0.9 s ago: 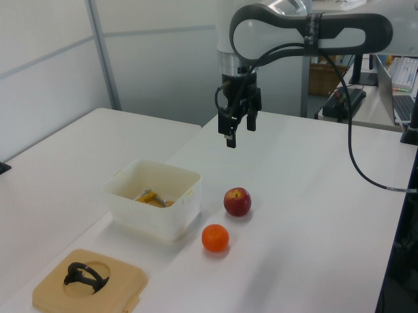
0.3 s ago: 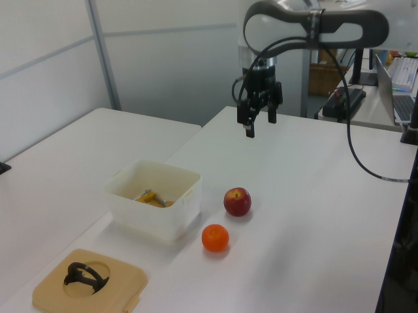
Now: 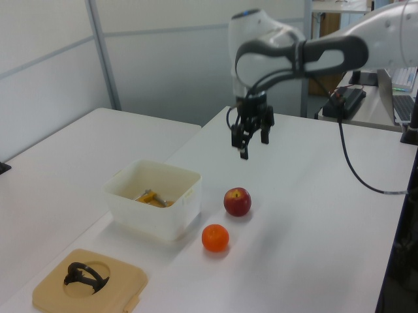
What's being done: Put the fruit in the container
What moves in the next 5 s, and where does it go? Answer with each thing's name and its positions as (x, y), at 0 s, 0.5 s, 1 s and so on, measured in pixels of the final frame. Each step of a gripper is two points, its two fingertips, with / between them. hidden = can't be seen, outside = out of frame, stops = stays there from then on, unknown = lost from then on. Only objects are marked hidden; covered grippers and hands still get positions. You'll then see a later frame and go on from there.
red apple: (237, 202) (237, 202) (235, 203) (233, 198) (217, 162) (174, 153) (179, 189) (180, 197) stops
orange: (215, 238) (215, 238) (215, 238) (215, 238) (215, 238) (215, 238) (215, 238) (215, 238) (215, 238) (215, 239) (211, 216)
gripper: (264, 144)/(245, 159) (256, 176)/(239, 192) (242, 192)/(227, 208) (240, 190)/(226, 205) (225, 152)/(211, 169) (184, 143)/(168, 159) (183, 157)/(161, 172) (205, 183)/(192, 205) (221, 215)/(213, 239) (222, 227)/(216, 251) (215, 213)/(208, 232)

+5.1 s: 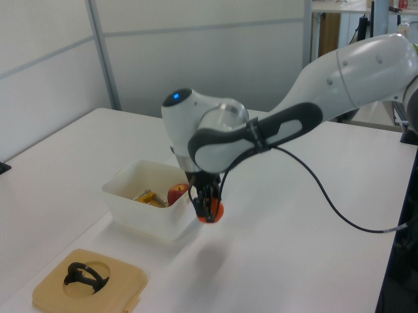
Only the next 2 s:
orange: (210, 209) (190, 183) (167, 179) hidden hidden
gripper: (217, 202)/(210, 221) (202, 170)/(193, 189) (176, 174)/(161, 189) (188, 173)/(170, 192) (218, 164)/(199, 183)

